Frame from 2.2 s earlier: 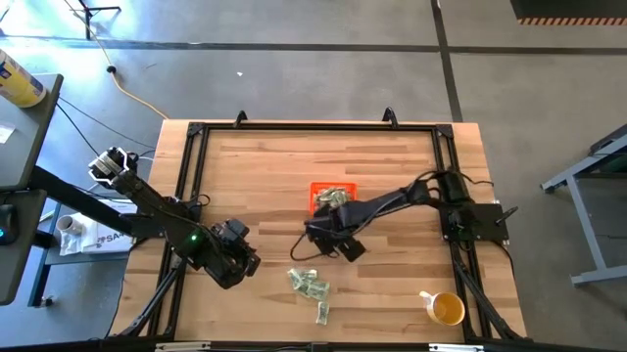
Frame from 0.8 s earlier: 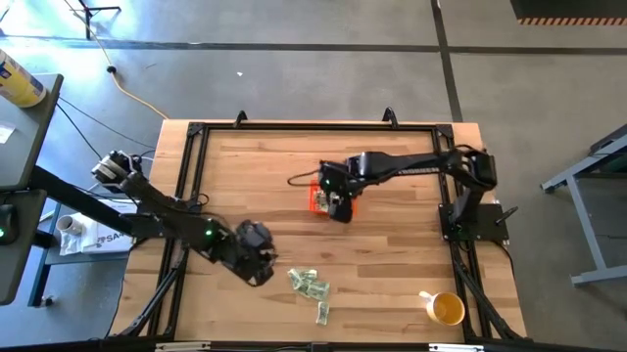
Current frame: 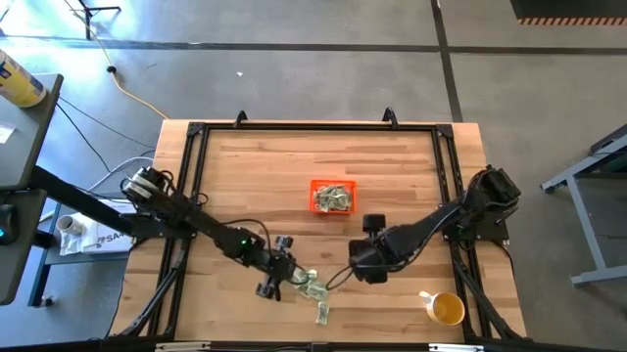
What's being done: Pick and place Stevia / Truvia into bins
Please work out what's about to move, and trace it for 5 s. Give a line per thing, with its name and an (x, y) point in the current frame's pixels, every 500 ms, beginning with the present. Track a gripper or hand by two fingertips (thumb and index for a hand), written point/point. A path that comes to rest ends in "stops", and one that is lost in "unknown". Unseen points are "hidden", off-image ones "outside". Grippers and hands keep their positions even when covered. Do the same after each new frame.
green sweetener packet: (297, 279) (301, 277) (320, 210) (327, 197) (328, 197) (328, 197) (328, 197) hidden hidden (328, 197) (328, 197)
green sweetener packet: (306, 281) (306, 281) (306, 281) (306, 281) (306, 281) (306, 281) hidden hidden hidden (330, 198) (330, 198)
robot's left gripper: (294, 271)/(290, 282) (293, 264)/(292, 266) (316, 201)/(316, 202) (305, 192)/(310, 205) (263, 237)/(270, 249) (253, 248)/(257, 258) (247, 244)/(252, 254) (253, 246)/(257, 256) (265, 245)/(270, 256) (304, 256)/(306, 267) (310, 250)/(310, 270)
robot's right gripper: (365, 257)/(364, 233) (362, 251)/(364, 227) (378, 222)/(386, 201) (369, 250)/(372, 228) (325, 271)/(324, 250) (307, 276)/(311, 261) (311, 269)/(311, 268) (323, 230)/(323, 229) (341, 207)/(342, 201) (355, 216)/(357, 194) (370, 231)/(376, 209)

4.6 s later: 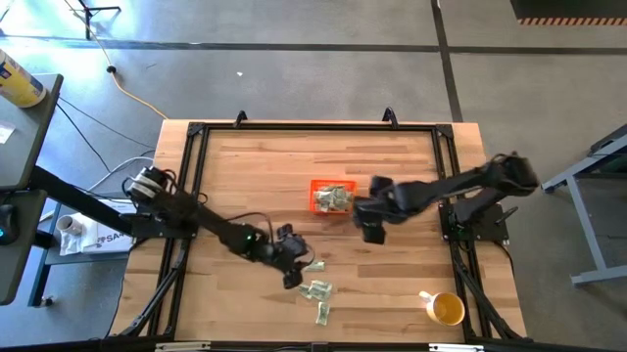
green sweetener packet: (315, 265) (315, 265) (321, 237) (328, 209) (332, 197) (332, 197) (333, 197) (333, 197) (333, 197) hidden hidden
green sweetener packet: (318, 293) (318, 293) (318, 293) (318, 293) hidden hidden hidden hidden hidden hidden (326, 198)
robot's left gripper: (308, 253)/(310, 266) (309, 253)/(308, 272) (312, 247)/(312, 250) (325, 202)/(325, 203) (308, 198)/(312, 209) (277, 250)/(278, 261) (268, 263)/(269, 274) (268, 263)/(268, 273) (267, 262)/(267, 272) (272, 264)/(273, 274) (280, 273)/(281, 283)
robot's right gripper: (364, 221)/(367, 198) (369, 231)/(375, 209) (368, 225)/(377, 205) (374, 228)/(384, 210) (356, 255)/(357, 234) (320, 297)/(319, 275) (312, 300)/(317, 282) (319, 299)/(322, 291) (322, 264)/(323, 263) (333, 194)/(333, 192) (329, 214)/(331, 196)

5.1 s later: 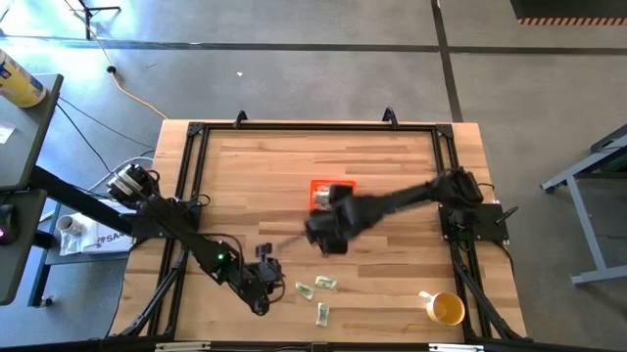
green sweetener packet: (304, 289) (304, 289) (304, 289) (304, 290) hidden hidden (326, 203) hidden hidden hidden (335, 198)
robot's left gripper: (284, 276)/(284, 287) (298, 285)/(296, 295) (299, 285)/(297, 295) (309, 275)/(307, 291) (306, 279)/(301, 294) (305, 276)/(305, 278) (322, 206)/(322, 208) (332, 194)/(332, 197) (330, 189)/(331, 192) (327, 184)/(328, 190) (321, 244)/(322, 250)
robot's right gripper: (331, 224)/(333, 204) (355, 266)/(364, 247) (356, 253)/(363, 240) (382, 241)/(390, 221) (387, 238)/(394, 214) (390, 231)/(399, 210) (391, 228)/(402, 210) (391, 227)/(402, 209) (391, 227)/(403, 209) (391, 226)/(403, 209) (388, 246)/(394, 225)

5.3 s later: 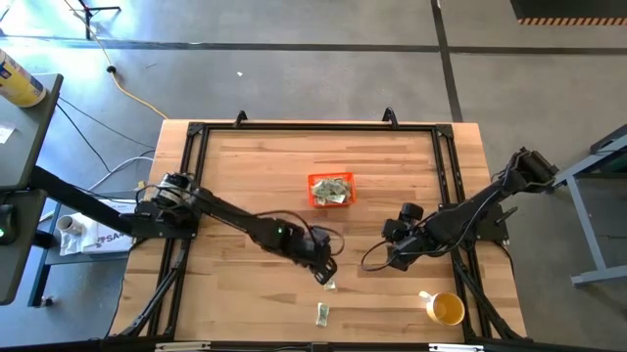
green sweetener packet: (328, 279) hidden hidden hidden hidden hidden (330, 189) stops
robot's left gripper: (322, 259)/(327, 264) (320, 273)/(333, 281) (319, 267)/(328, 277) (306, 250)/(307, 251) (314, 197)/(315, 198) (328, 189)/(329, 190) (327, 180)/(329, 184) (318, 213)/(322, 224) (317, 279)/(328, 285) (318, 305)/(328, 310) (308, 303)/(316, 309)
robot's right gripper: (387, 246)/(393, 225) (389, 246)/(397, 226) (393, 249)/(403, 230) (390, 245)/(402, 228) (387, 240)/(398, 223) (383, 243)/(396, 227) (381, 238)/(395, 223) (383, 241)/(396, 225) (396, 235)/(406, 217) (394, 228)/(406, 210) (397, 227)/(408, 209)

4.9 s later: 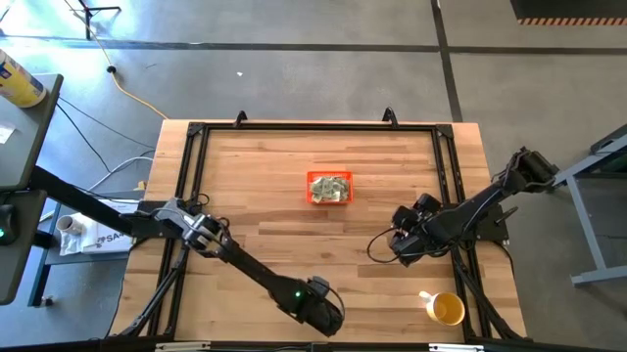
robot's left gripper: (311, 310)/(320, 315) (315, 264)/(316, 265) (320, 223)/(320, 224) (328, 183)/(329, 184) (314, 182)/(321, 193) (301, 164)/(315, 181) (346, 238)/(344, 255) (271, 212)/(266, 227) (236, 190)/(235, 202) (239, 188)/(240, 201) (235, 198)/(238, 211)
robot's right gripper: (396, 227)/(408, 209) (400, 227)/(412, 210) (403, 234)/(415, 216) (409, 248)/(420, 230) (409, 250)/(419, 231) (408, 208)/(418, 185) (403, 247)/(394, 226) (425, 195)/(419, 180) (422, 192)/(420, 175) (426, 213)/(417, 189) (399, 214)/(397, 193)

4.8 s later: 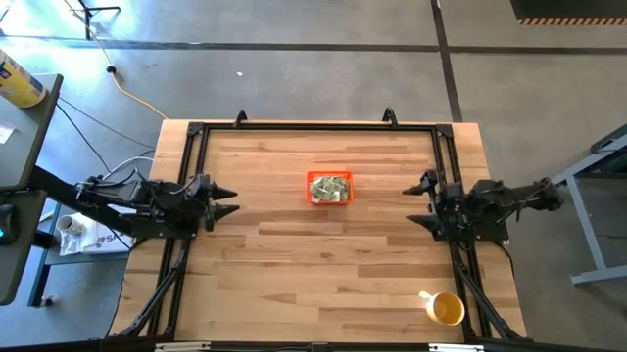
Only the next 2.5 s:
human hand: outside outside outside (0, 251)/(2, 227) (0, 228)/(4, 204) (0, 223)/(2, 198)
robot's right gripper: (409, 216)/(404, 193) (397, 217)/(396, 196) stops

